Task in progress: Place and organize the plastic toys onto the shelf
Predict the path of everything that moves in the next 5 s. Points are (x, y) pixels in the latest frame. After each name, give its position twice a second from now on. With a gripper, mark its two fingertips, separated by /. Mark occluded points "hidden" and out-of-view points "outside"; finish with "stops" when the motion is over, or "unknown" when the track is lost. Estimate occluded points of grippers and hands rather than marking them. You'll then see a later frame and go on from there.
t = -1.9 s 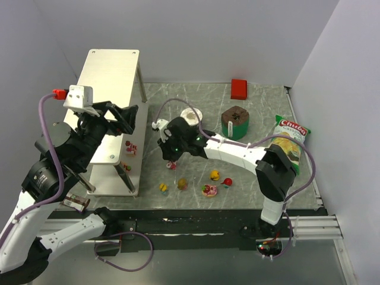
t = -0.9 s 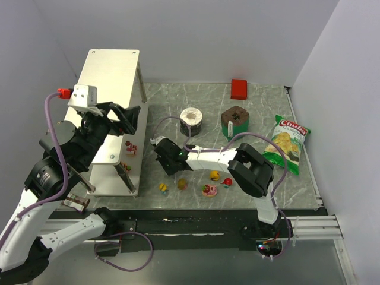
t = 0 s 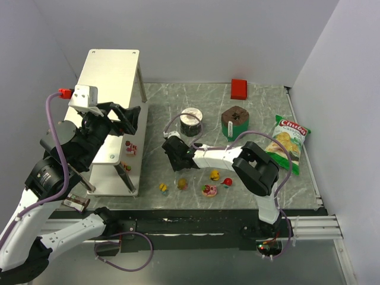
pink bear toy: hidden (175, 156) (175, 156) (175, 156) (175, 156) (175, 156) (175, 156) (173, 155) (159, 142) (145, 133) (143, 134)
robot's right gripper: (177, 165)/(177, 165) (182, 160)/(182, 160) (184, 159)/(184, 159) (181, 157)/(194, 155) (173, 154)/(188, 151) (171, 155)/(184, 152) (171, 154)/(180, 152) (171, 154)/(178, 152) (157, 142)/(163, 138) (143, 135)/(147, 129) (142, 135)/(145, 128)

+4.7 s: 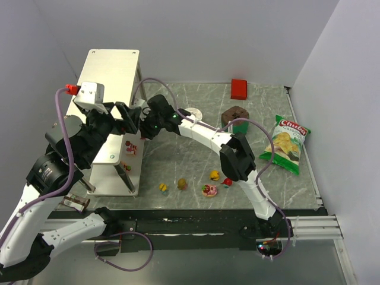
pink bear toy: (143, 134) (142, 134) (139, 135) (137, 136) (136, 136) (134, 135) (134, 134) hidden hidden hidden (135, 132)
robot's left gripper: (115, 103)/(141, 107) (116, 103)/(142, 107) (113, 105)/(139, 109) (112, 106)/(138, 110) (112, 107)/(138, 110) (112, 109)/(138, 111) stops
robot's right gripper: (142, 136)/(146, 130) (142, 136)/(144, 129) (136, 137)/(138, 130) (135, 138)/(137, 131) (134, 138)/(136, 131) (131, 136)/(133, 129) (132, 135)/(136, 124) (134, 139)/(139, 126) (136, 139)/(142, 125) (141, 140)/(148, 127) (147, 127)/(147, 127)

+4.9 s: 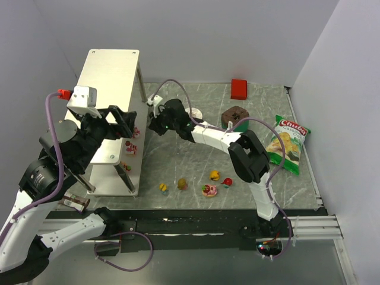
robot's left gripper: (110, 109)/(136, 111) (110, 110)/(136, 112) (111, 110)/(137, 112) (111, 110)/(137, 112) (111, 110)/(137, 112) (112, 110)/(137, 112) (116, 110)/(141, 113) (134, 104)/(158, 110) (171, 119)/(193, 131) (204, 157)/(219, 174) (212, 187)/(218, 209)
robot's right gripper: (149, 128)/(149, 128) (141, 133)/(141, 133) (141, 137)/(141, 137) (140, 135)/(140, 135) (140, 131)/(140, 131) (139, 130)/(139, 130) (140, 128)/(140, 128) (155, 109)/(157, 109) (201, 95)/(211, 97) (235, 110)/(252, 117) (243, 121)/(260, 129)

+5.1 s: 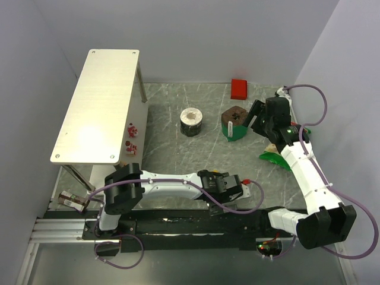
pink bear toy: (132, 130) (132, 130) (132, 130) (132, 130) (132, 130) (132, 130) (134, 123) (134, 119) (134, 119) hidden hidden
white tiered shelf: (103, 121) (103, 121) (103, 121) (103, 121) (103, 121) (103, 121) (107, 114) (109, 110) stops
robot's left gripper: (210, 187)/(215, 208) (210, 182)/(214, 203) (203, 176)/(208, 193) (202, 184)/(205, 192) (199, 184)/(201, 190) (179, 153)/(183, 158) (171, 128)/(177, 131) (164, 127)/(170, 129) (163, 117)/(171, 118) (146, 109)/(155, 109) (146, 111)/(154, 111)
robot's right gripper: (245, 121)/(261, 129) (245, 120)/(261, 128) (243, 120)/(258, 128) (242, 121)/(257, 129) (241, 120)/(255, 127) (241, 119)/(255, 127) (242, 123)/(256, 130) (235, 128)/(249, 134) (205, 129)/(216, 132) (155, 142)/(159, 143) (126, 149)/(128, 150)

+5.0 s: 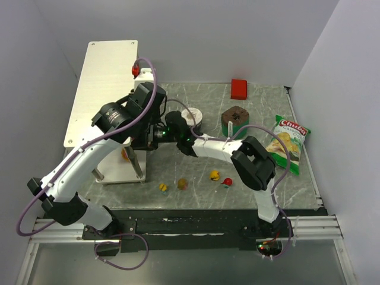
pink strawberry cake toy: hidden (153, 108) (153, 107) (159, 110) hidden (189, 162) (189, 166) stops
white tiered shelf: (109, 110) (106, 113) (103, 119) stops
robot's left gripper: (146, 111)/(154, 111) (141, 113)/(150, 113) (142, 114)/(150, 114) (149, 116)/(157, 117) (176, 135)/(183, 139) (185, 160)/(190, 164) (181, 165)/(189, 172) (178, 155)/(193, 166) (162, 128)/(183, 134) (146, 119)/(171, 121) (140, 120)/(164, 121)
robot's right gripper: (128, 147)/(130, 148) (121, 161)/(121, 161) (120, 172)/(120, 172) (137, 148)/(141, 152) (198, 137)/(204, 142) (222, 146)/(228, 152) (219, 147)/(225, 152) (203, 149)/(213, 155) (187, 155)/(197, 160) (178, 163)/(187, 169) (179, 166)/(188, 174)

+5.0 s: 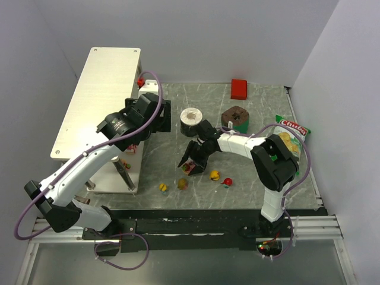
pink strawberry cake toy: (189, 167) (187, 165) (185, 160) (185, 156) (189, 158) (189, 157) (189, 157) (189, 157) (189, 157) (189, 157) (175, 143)
robot's left gripper: (140, 120)/(165, 121) (138, 119)/(162, 121) (138, 118)/(163, 120) (139, 118)/(163, 120) (138, 118)/(162, 119) (138, 117)/(162, 119) (136, 117)/(161, 119) (137, 117)/(161, 119) (136, 111)/(160, 114) (136, 110)/(160, 113) (134, 109)/(158, 112)
robot's right gripper: (179, 167)/(188, 174) (178, 165)/(186, 171) (178, 163)/(183, 166) (184, 163)/(190, 161) (187, 167)/(197, 160) (182, 151)/(199, 153) (182, 156)/(193, 168) (184, 155)/(191, 165) (188, 156)/(193, 163) (188, 155)/(192, 160) (177, 143)/(182, 147)

